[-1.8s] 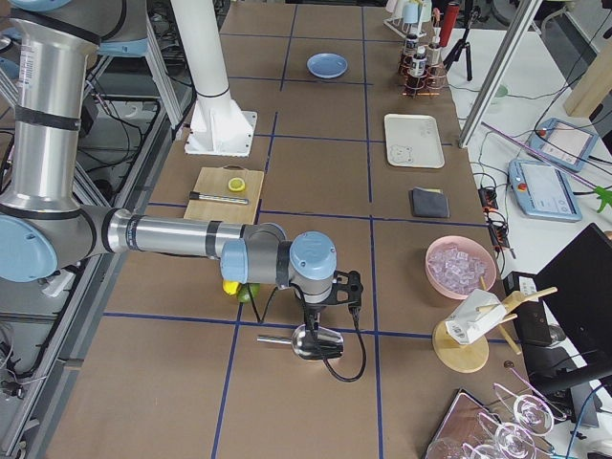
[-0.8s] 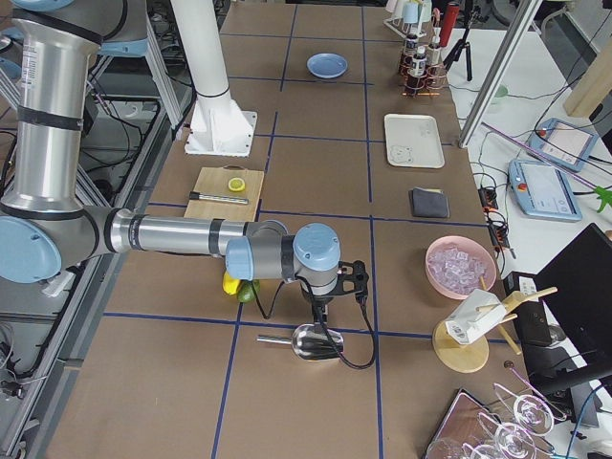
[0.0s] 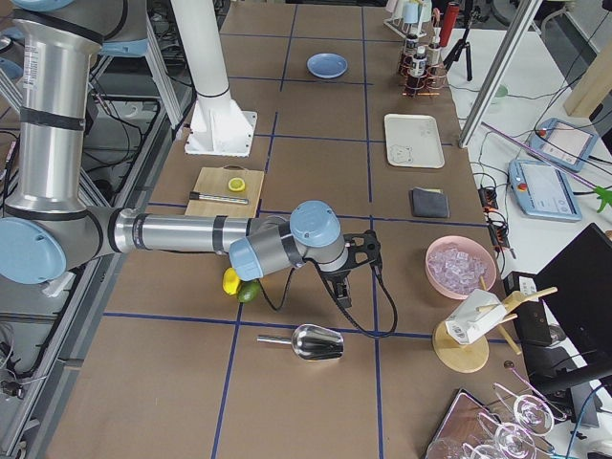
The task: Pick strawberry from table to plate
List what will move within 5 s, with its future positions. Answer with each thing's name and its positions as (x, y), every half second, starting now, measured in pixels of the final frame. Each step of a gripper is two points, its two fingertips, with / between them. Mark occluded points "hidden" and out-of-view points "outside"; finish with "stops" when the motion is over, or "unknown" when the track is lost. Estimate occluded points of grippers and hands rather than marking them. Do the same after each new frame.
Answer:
blue plate: (327, 66) (327, 66) (327, 66) (327, 67) (327, 69) (336, 75) (334, 91) (326, 113) (318, 132) stops
robot's left gripper: outside (358, 19)/(349, 25) (344, 43)/(339, 47) (335, 58)/(333, 59) (333, 61)/(333, 61) (340, 63)/(340, 63) (349, 90)/(348, 90) (334, 114)/(334, 115) (327, 120)/(327, 120) (327, 120)/(326, 121) (347, 94)/(340, 101)

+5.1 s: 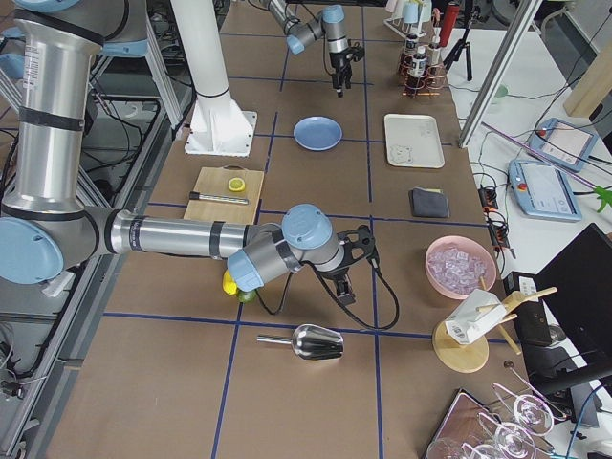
robot's left gripper: (351, 87)/(344, 95) (382, 23)/(374, 34) outside outside stops
robot's right gripper: (342, 263)/(351, 295) (347, 256)/(358, 285) (344, 229)/(351, 257) (326, 225)/(329, 250) (314, 237)/(317, 260) (320, 245)/(323, 265) (322, 251)/(324, 258) (340, 204)/(341, 212) (339, 139)/(339, 145) (328, 124)/(328, 129) (323, 130)/(322, 135)

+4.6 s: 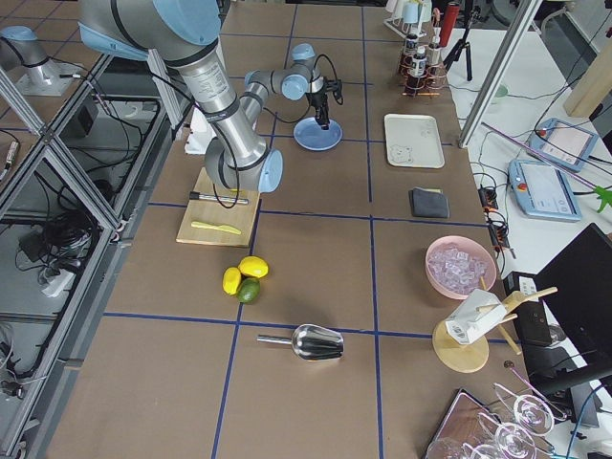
robot's right gripper: (327, 125)/(326, 130) (323, 132)/(322, 136) (322, 134)/(321, 139) (325, 122)/(323, 133) (357, 132)/(359, 148) (376, 207)/(382, 228) (351, 275)/(356, 303) (324, 292)/(330, 326) (312, 298)/(317, 332) stops

